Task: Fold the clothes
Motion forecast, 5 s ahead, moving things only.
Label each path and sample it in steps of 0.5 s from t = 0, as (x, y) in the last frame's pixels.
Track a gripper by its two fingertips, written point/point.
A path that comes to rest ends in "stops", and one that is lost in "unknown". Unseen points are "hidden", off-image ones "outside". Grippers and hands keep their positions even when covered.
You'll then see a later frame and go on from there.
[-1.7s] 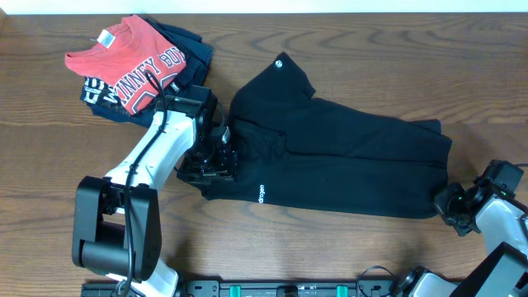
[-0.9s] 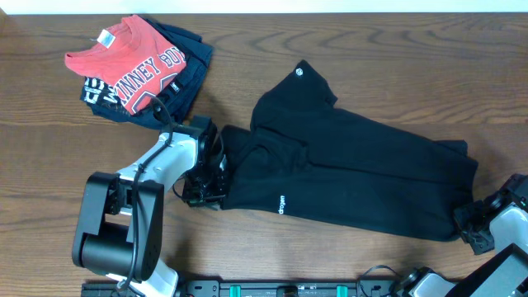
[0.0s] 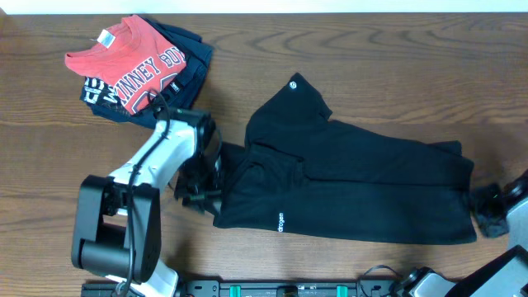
black t-shirt with white logo: (333, 182) (333, 182) (333, 182) (333, 182) (332, 181) (332, 179) (332, 179) (332, 179) (336, 163) stops
robot's left gripper: (204, 209)/(220, 208) (237, 114)/(253, 115) (275, 80)/(294, 88) (282, 73)/(300, 81) (289, 85)/(290, 85) (276, 62)/(276, 62) (268, 78)/(269, 78) stops
robot's right gripper: (472, 196)/(483, 218) (471, 156)/(482, 176) (456, 151)/(468, 170) (455, 153)/(467, 171) (460, 151)/(473, 169) (471, 128)/(485, 145) (451, 130)/(464, 144) (453, 128)/(453, 128) (460, 108)/(465, 120) (463, 118)/(473, 130) (451, 122)/(462, 133)

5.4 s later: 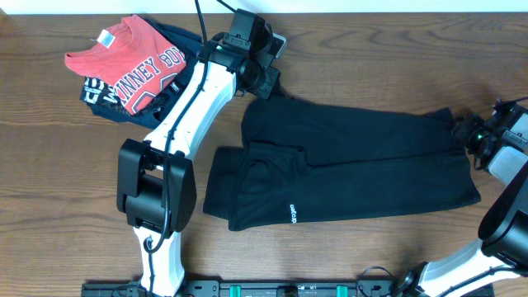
robot's right gripper: (456, 119)/(469, 130) (449, 136)/(449, 136) (462, 163)/(470, 171) (460, 136)/(469, 146) (457, 155)/(463, 163) (453, 136)/(463, 148) (449, 142)/(457, 150) (447, 141)/(447, 141) (456, 133)/(465, 144) (446, 142)/(446, 142) (463, 119)/(463, 119)

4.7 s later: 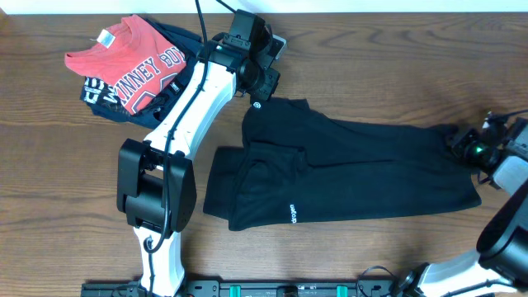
robot's right gripper: (448, 136)/(448, 136) (461, 114)/(466, 120) (454, 122)/(462, 131) (432, 134)/(438, 140) (441, 142)/(446, 147) (441, 134)/(441, 134) (433, 140)/(441, 150) (433, 144)/(435, 146) (436, 140)/(443, 144) (430, 138)/(436, 142) (433, 140)/(433, 140)

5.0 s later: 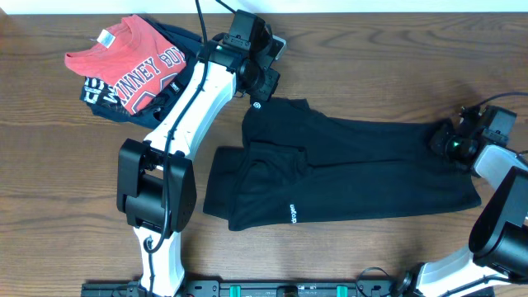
robot's left gripper: (263, 82)/(270, 86) (263, 83)/(270, 87) (262, 87)/(269, 91) (260, 85)/(279, 95) (268, 96)/(274, 99) (272, 82)/(272, 82) (246, 87)/(265, 95) (244, 98)/(262, 104) (257, 90)/(257, 90) (257, 65)/(257, 65) (256, 69)/(257, 69)
robot's right gripper: (433, 140)/(433, 140) (459, 110)/(459, 110) (460, 112)/(460, 112) (449, 117)/(457, 123) (445, 121)/(452, 128) (447, 118)/(455, 125) (447, 120)/(454, 125) (446, 121)/(453, 127) (450, 116)/(457, 121) (456, 102)/(465, 108) (437, 113)/(447, 121)

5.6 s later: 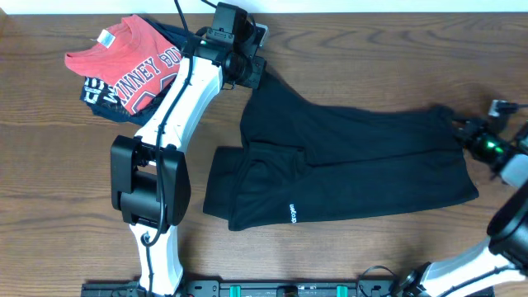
black t-shirt with white logo: (335, 160) (332, 164) (332, 167) (332, 167) (332, 167) (336, 159) (335, 151) (335, 149) (335, 149) (340, 146) (348, 143)
robot's left gripper: (255, 73)/(256, 73) (251, 90)/(252, 91) (250, 92)/(251, 92) (250, 92)/(251, 92) (251, 91)/(252, 91) (252, 87)/(253, 87) (252, 76)/(253, 77) (252, 74)/(253, 75) (252, 77)/(253, 77) (252, 77)/(253, 77) (249, 90)/(249, 90)
robot's right gripper: (449, 117)/(449, 117) (451, 152)/(458, 161) (444, 137)/(451, 146) (443, 152)/(450, 161) (445, 145)/(445, 145) (469, 113)/(469, 113) (470, 95)/(473, 99) (452, 108)/(459, 114) (426, 116)/(426, 116) (451, 79)/(451, 79) (454, 64)/(454, 64)

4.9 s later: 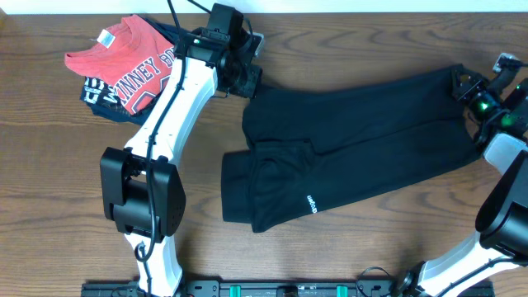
black t-shirt with white logo: (347, 142) (351, 148) (353, 157) (351, 160) (349, 164) (348, 165) (346, 165) (345, 166) (344, 164) (340, 145) (321, 139)
robot's left gripper: (250, 86)/(250, 86) (257, 110)/(258, 110) (289, 150)/(290, 150) (276, 185)/(277, 185) (279, 197)/(280, 197) (273, 204)/(285, 208) (257, 193)/(274, 198) (246, 172)/(268, 176) (261, 183)/(262, 184) (243, 133)/(244, 133) (210, 120)/(231, 122)
robot's right gripper: (455, 67)/(455, 67) (448, 72)/(448, 72) (459, 78)/(459, 78) (460, 95)/(460, 95) (467, 115)/(467, 115) (486, 127)/(487, 128) (468, 130)/(480, 145) (464, 139)/(475, 150) (468, 136)/(477, 146) (470, 114)/(482, 125) (438, 139)/(442, 143)

